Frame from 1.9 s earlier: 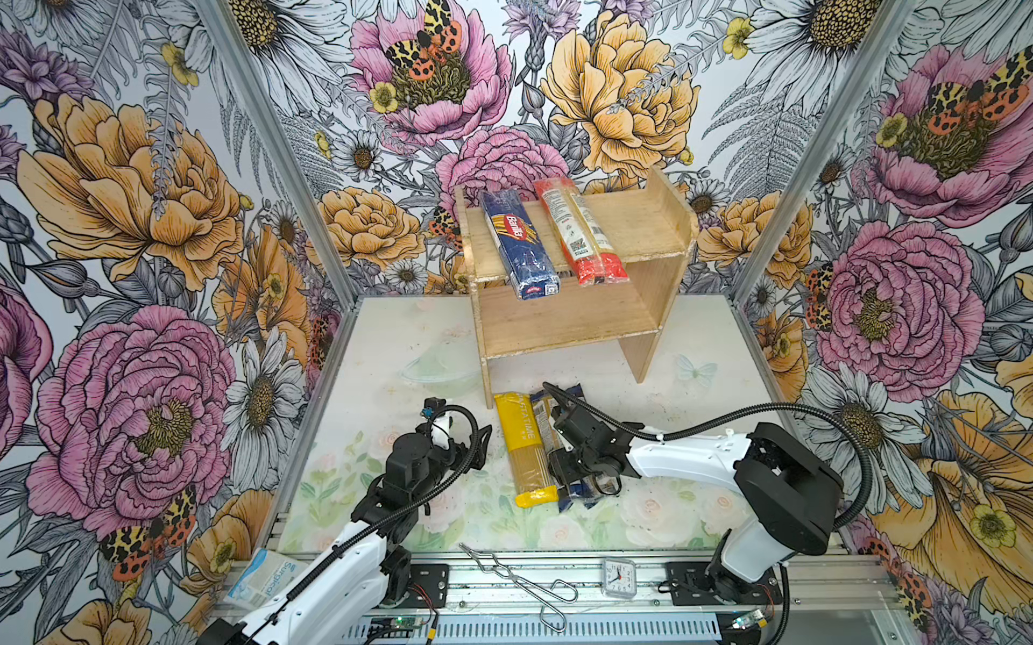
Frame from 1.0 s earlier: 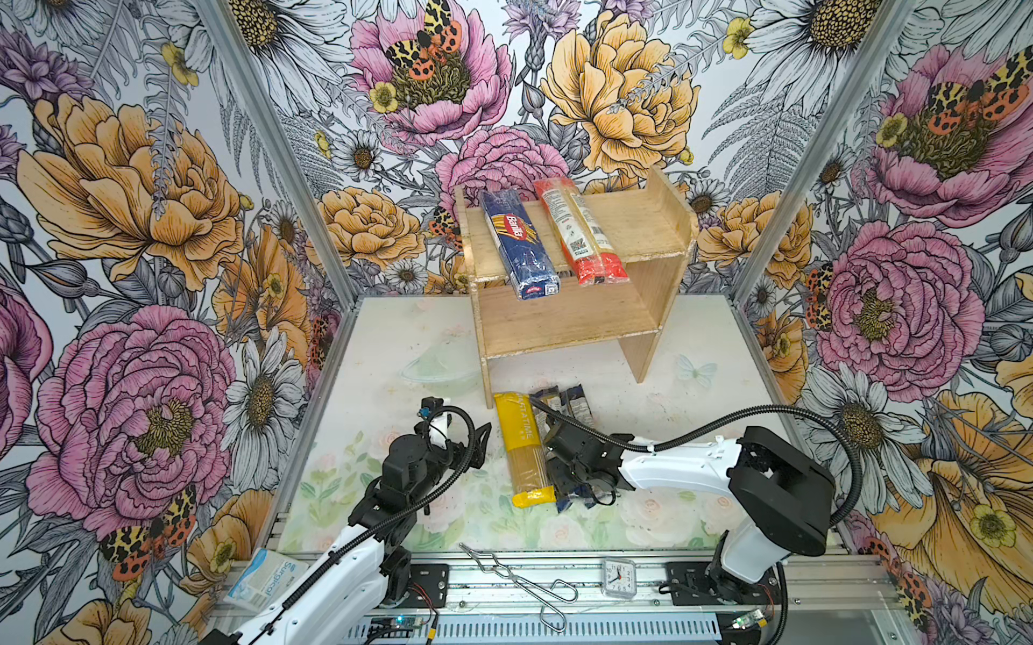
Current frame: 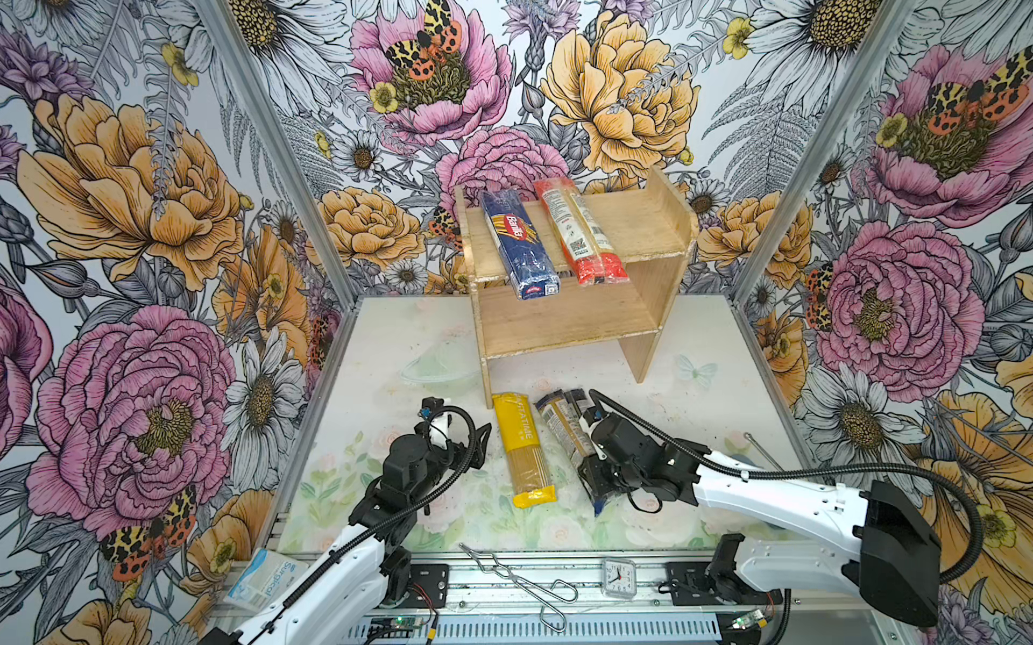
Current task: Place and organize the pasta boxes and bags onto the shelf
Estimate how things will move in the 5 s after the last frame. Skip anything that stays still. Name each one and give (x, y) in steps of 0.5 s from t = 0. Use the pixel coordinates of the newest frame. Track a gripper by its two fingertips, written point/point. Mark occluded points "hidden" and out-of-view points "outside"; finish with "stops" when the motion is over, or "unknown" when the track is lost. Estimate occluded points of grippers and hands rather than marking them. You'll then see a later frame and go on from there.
clear spaghetti bag with blue ends: (575, 450) (590, 446) (594, 451) (592, 449) (590, 447) (599, 449) (617, 426) (666, 381) (686, 308) (682, 254) (681, 230)
robot's right gripper: (580, 471)/(592, 466) (601, 470)/(613, 467) (592, 472)/(614, 466) (588, 473)/(610, 467) (586, 466)/(601, 462) (599, 472)/(611, 469) (616, 450)/(628, 448) (666, 409)/(680, 407) (689, 341)/(706, 337) (674, 292)/(692, 287) (678, 261)/(695, 258)

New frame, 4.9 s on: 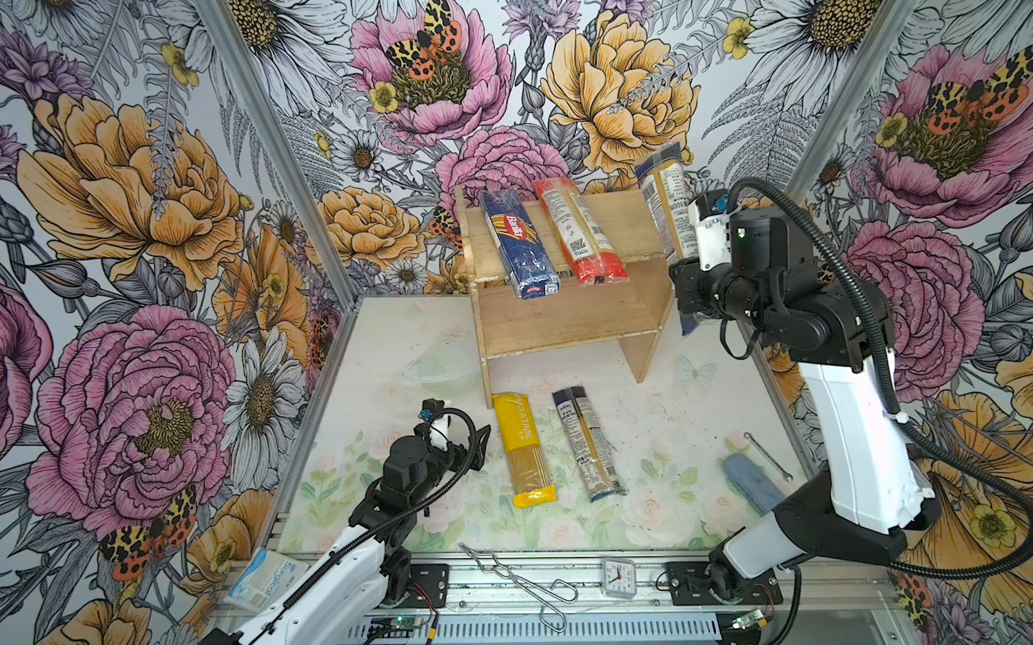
clear spaghetti bag with blue ends: (681, 232) (681, 223) (672, 214) (665, 202) (652, 195) (647, 187) (638, 184) (638, 184) (637, 203) (637, 222) (638, 223)
robot's right gripper: (675, 268)/(693, 265) (673, 255)/(690, 252) (666, 246)/(682, 243) (662, 238)/(678, 234) (650, 231)/(666, 226) (646, 223)/(661, 218) (639, 222)/(654, 217) (640, 219)/(655, 215) (639, 220)/(656, 215) (635, 207)/(657, 202) (632, 215)/(655, 209)

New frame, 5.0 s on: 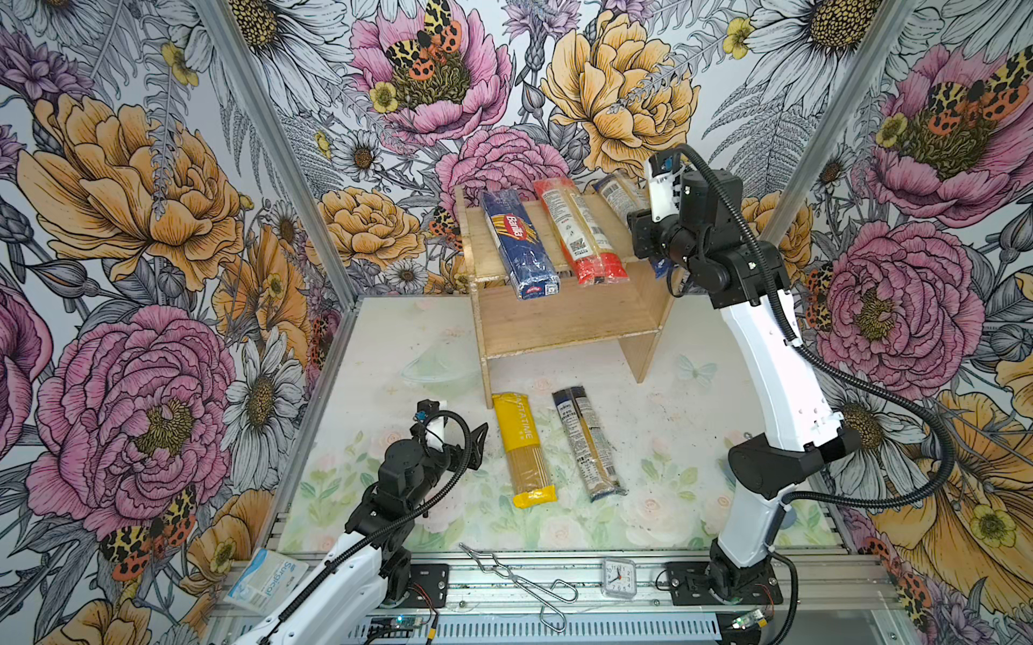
robot's left gripper: (448, 417)/(486, 426) (448, 417)/(486, 426) (447, 417)/(486, 426) (448, 421)/(486, 428) (460, 425)/(498, 433) (479, 439)/(517, 448) (505, 454)/(544, 462) (512, 457)/(552, 462) (510, 474)/(552, 473) stops
robot's right gripper: (631, 216)/(654, 210) (638, 242)/(678, 227) (645, 357)/(680, 346) (632, 422)/(661, 420) (620, 448)/(650, 449) (608, 453)/(637, 453) (602, 453)/(631, 452) stops

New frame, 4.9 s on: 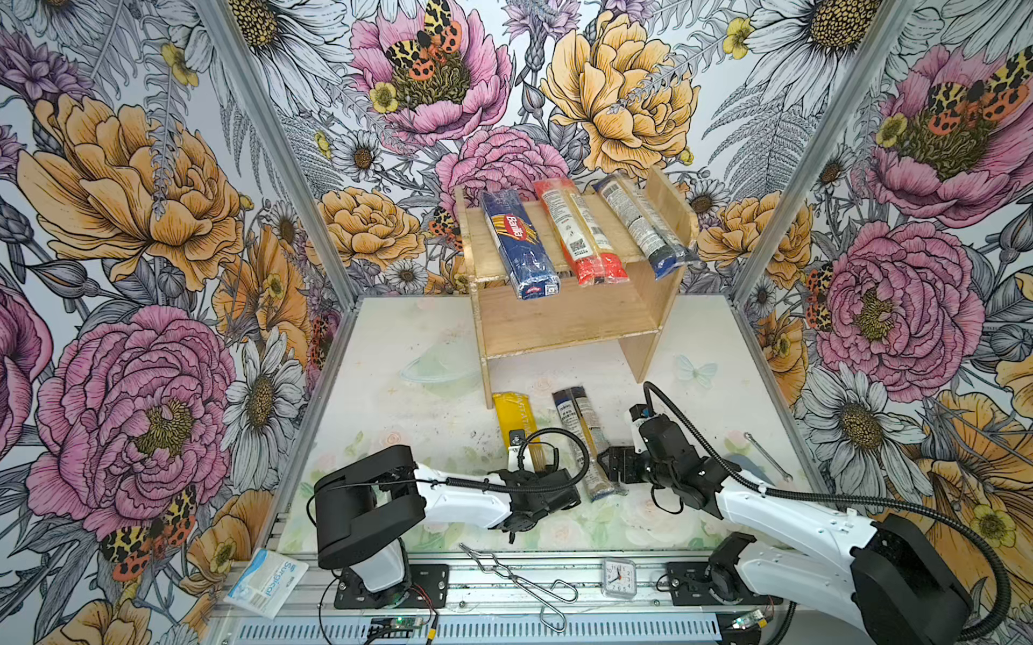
robot's left gripper: (503, 476)/(545, 472) (507, 476)/(550, 476) (508, 476)/(546, 477) (513, 477)/(538, 477) (514, 476)/(537, 477) (515, 476)/(537, 477) (517, 483)/(538, 486) (511, 478)/(531, 482) (501, 484)/(519, 487) (509, 468)/(528, 472) (506, 460)/(525, 464)
robot's right gripper: (598, 459)/(628, 458) (599, 455)/(628, 454) (599, 452)/(628, 451) (600, 452)/(629, 453) (599, 449)/(628, 451) (599, 448)/(628, 450) (600, 445)/(629, 448) (591, 433)/(620, 434) stops

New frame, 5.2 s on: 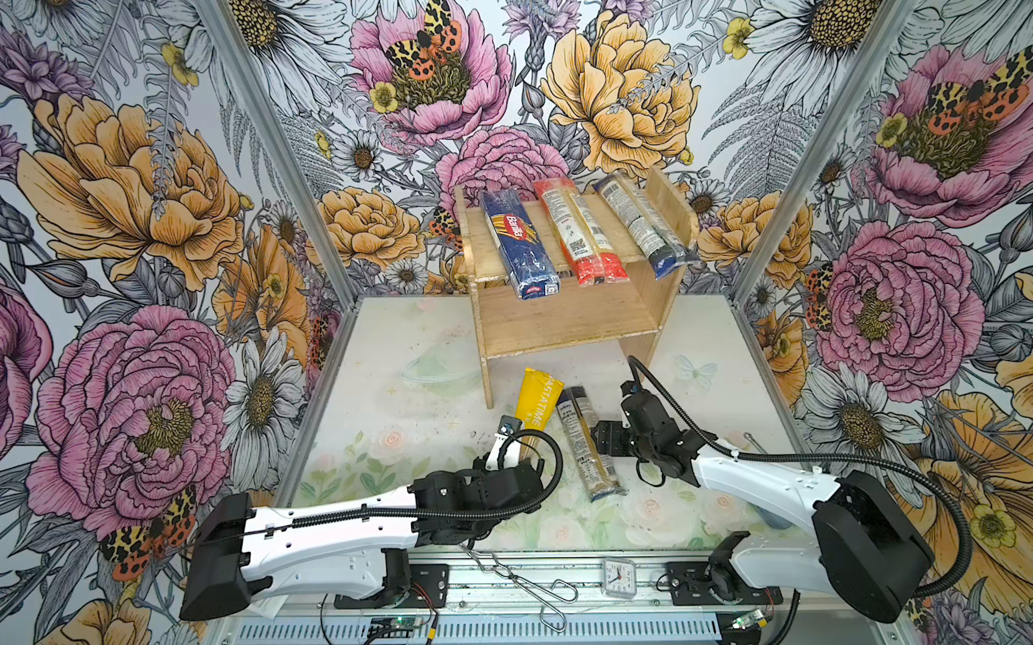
yellow spaghetti bag: (523, 429) (529, 421) (537, 396) (534, 358) (529, 340) (518, 326) (521, 323) (526, 318) (526, 314) (515, 311) (515, 311)
robot's left gripper: (510, 455)/(529, 461) (514, 448)/(533, 455) (521, 426)/(541, 433) (522, 389)/(543, 392) (519, 371)/(540, 372) (509, 360)/(529, 359) (512, 358)/(532, 357) (519, 351)/(538, 350) (519, 348)/(538, 347) (510, 342)/(529, 340) (510, 342)/(528, 339)

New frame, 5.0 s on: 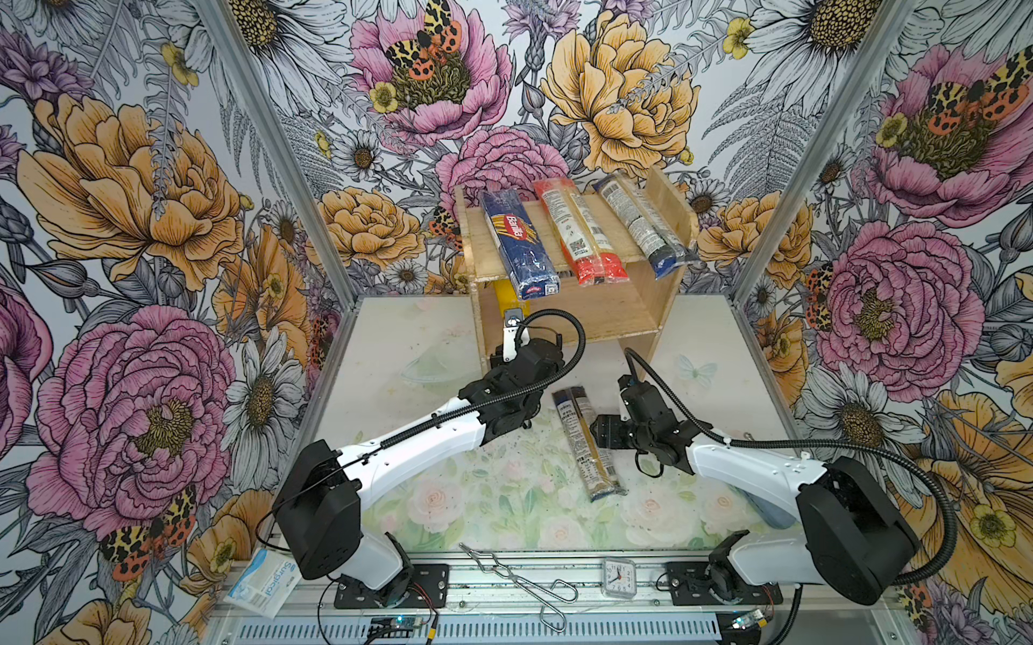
robot's left gripper: (510, 342)/(528, 339) (510, 345)/(529, 343) (510, 347)/(529, 345) (501, 342)/(539, 335) (496, 340)/(542, 331) (491, 346)/(538, 340) (480, 366)/(528, 362) (478, 391)/(524, 392) (482, 415)/(525, 422) (483, 421)/(525, 430) (483, 424)/(526, 432)
robot's right gripper: (592, 428)/(620, 428) (592, 428)/(620, 428) (592, 428)/(620, 428) (592, 428)/(620, 428) (591, 429)/(618, 429) (585, 430)/(613, 429) (581, 437)/(609, 434) (577, 449)/(606, 444) (573, 455)/(602, 447) (573, 458)/(604, 449) (579, 468)/(612, 460)

